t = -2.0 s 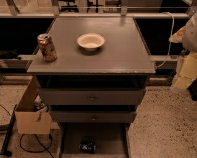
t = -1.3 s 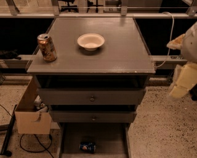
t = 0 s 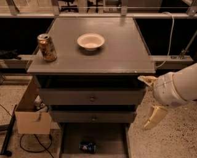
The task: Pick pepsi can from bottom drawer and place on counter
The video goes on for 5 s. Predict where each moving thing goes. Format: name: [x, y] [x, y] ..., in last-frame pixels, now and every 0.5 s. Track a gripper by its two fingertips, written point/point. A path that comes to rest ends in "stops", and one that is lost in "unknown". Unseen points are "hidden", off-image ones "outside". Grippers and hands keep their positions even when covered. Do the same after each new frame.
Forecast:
robot gripper: [138, 78]/[143, 128] [133, 99]/[127, 147] [132, 115]/[124, 156] [130, 124]/[123, 157] [126, 124]/[119, 157] [121, 121]/[111, 154] [119, 120]/[109, 153] [111, 125]/[101, 154] [108, 133]/[100, 157] [106, 132]/[98, 157] [101, 131]/[95, 157]

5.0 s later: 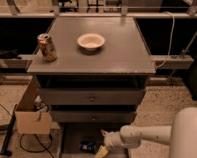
robot gripper: [101, 131]/[95, 157] [102, 129]/[97, 156] [106, 130]/[102, 157] [106, 131]/[102, 157] [106, 133]/[100, 157] [104, 132]/[98, 156] [103, 131]/[96, 155] [103, 132]/[96, 156] [102, 134]/[96, 157] [99, 135]/[95, 157] [95, 135]/[90, 157]

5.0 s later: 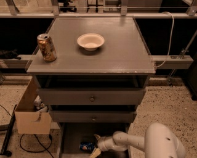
blue pepsi can: [88, 147] [88, 147] [88, 147] [88, 146] [88, 146] [88, 146] [88, 146] [92, 146] [96, 146] [100, 146] [102, 147]
robot gripper: [95, 135]/[90, 157] [93, 136]/[89, 156] [91, 140]/[88, 151] [90, 141]/[88, 151] [90, 141]/[88, 151] [91, 141]/[88, 151] [91, 141]/[89, 151] [94, 141]/[93, 151] [99, 141]/[97, 151] [102, 140]/[101, 152] [105, 140]/[103, 154]

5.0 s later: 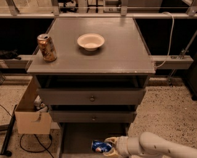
blue pepsi can: [102, 147] [104, 146] [106, 145] [108, 144] [113, 133] [118, 122] [119, 119] [118, 108] [122, 89] [123, 68] [116, 53]
robot gripper: [105, 140]/[103, 154] [107, 139]/[107, 156] [110, 138]/[109, 155] [112, 136]/[110, 153] [117, 125]/[115, 143] [121, 113]/[120, 132] [123, 110]/[121, 129] [122, 99]/[121, 118] [125, 79]/[124, 98] [126, 58]/[125, 77] [119, 44]/[117, 61]

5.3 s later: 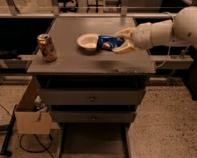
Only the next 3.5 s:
blue pepsi can: [111, 43] [111, 50] [110, 56] stops
robot gripper: [115, 35]/[112, 50] [114, 41]/[112, 56] [113, 48]/[112, 62] [113, 48]/[111, 62] [112, 48]/[111, 61] [113, 47]/[111, 61] [114, 47]/[112, 63] [115, 46]/[113, 66]

